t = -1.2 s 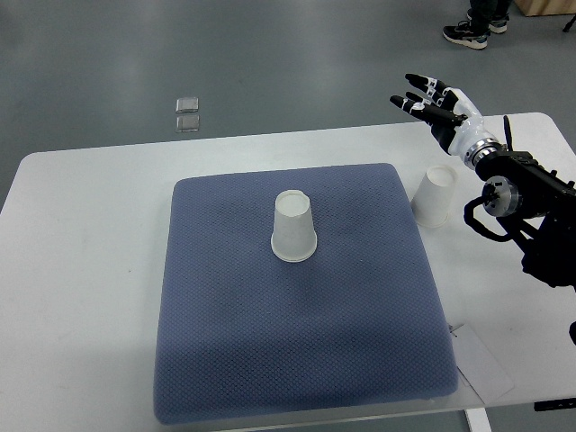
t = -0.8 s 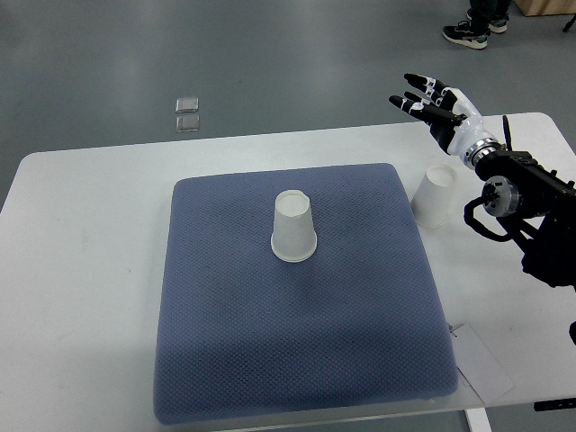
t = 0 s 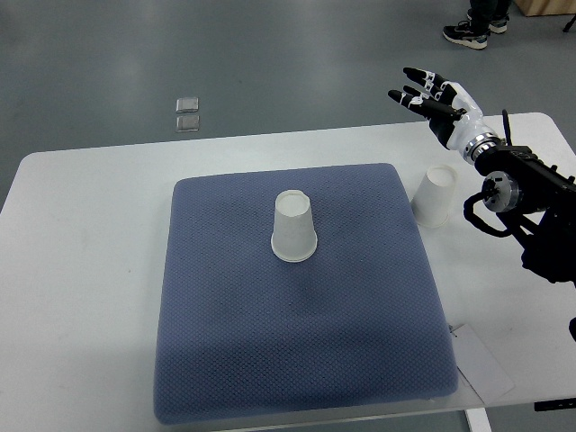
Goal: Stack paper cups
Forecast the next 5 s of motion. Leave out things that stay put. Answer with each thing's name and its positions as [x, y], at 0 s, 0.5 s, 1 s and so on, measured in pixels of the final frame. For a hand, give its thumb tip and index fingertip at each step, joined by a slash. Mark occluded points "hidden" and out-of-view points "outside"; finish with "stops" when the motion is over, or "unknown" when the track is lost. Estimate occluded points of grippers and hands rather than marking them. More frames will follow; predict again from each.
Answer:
white paper cup: [434, 196] [434, 196] [434, 196] [434, 196] [434, 196] [434, 196] [434, 196] [434, 196] [434, 197] [436, 197] [433, 175]
white and black robot hand: [400, 98]/[403, 70] [404, 96]/[408, 66] [429, 88]/[434, 55] [434, 118]/[428, 80] [431, 155]/[414, 118] [438, 178]/[417, 146] [444, 191]/[421, 161] [448, 198]/[425, 169] [445, 204]/[422, 176] [441, 208]/[420, 182] [436, 184]/[418, 160]

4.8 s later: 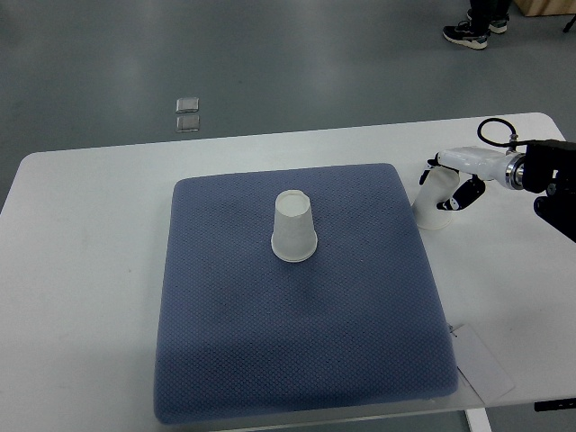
white paper cup: [436, 198] [429, 141] [334, 149] [281, 166] [292, 184] [292, 199] [295, 225] [295, 230] stops
white and black robot hand: [437, 206]/[420, 184] [434, 150]/[415, 125] [342, 157]/[313, 136] [290, 173]/[256, 155] [301, 191]/[267, 175] [302, 206]/[269, 191] [311, 234]/[270, 218] [325, 194]/[285, 173] [387, 107]/[369, 70] [422, 90]/[430, 57] [420, 95]/[426, 68]

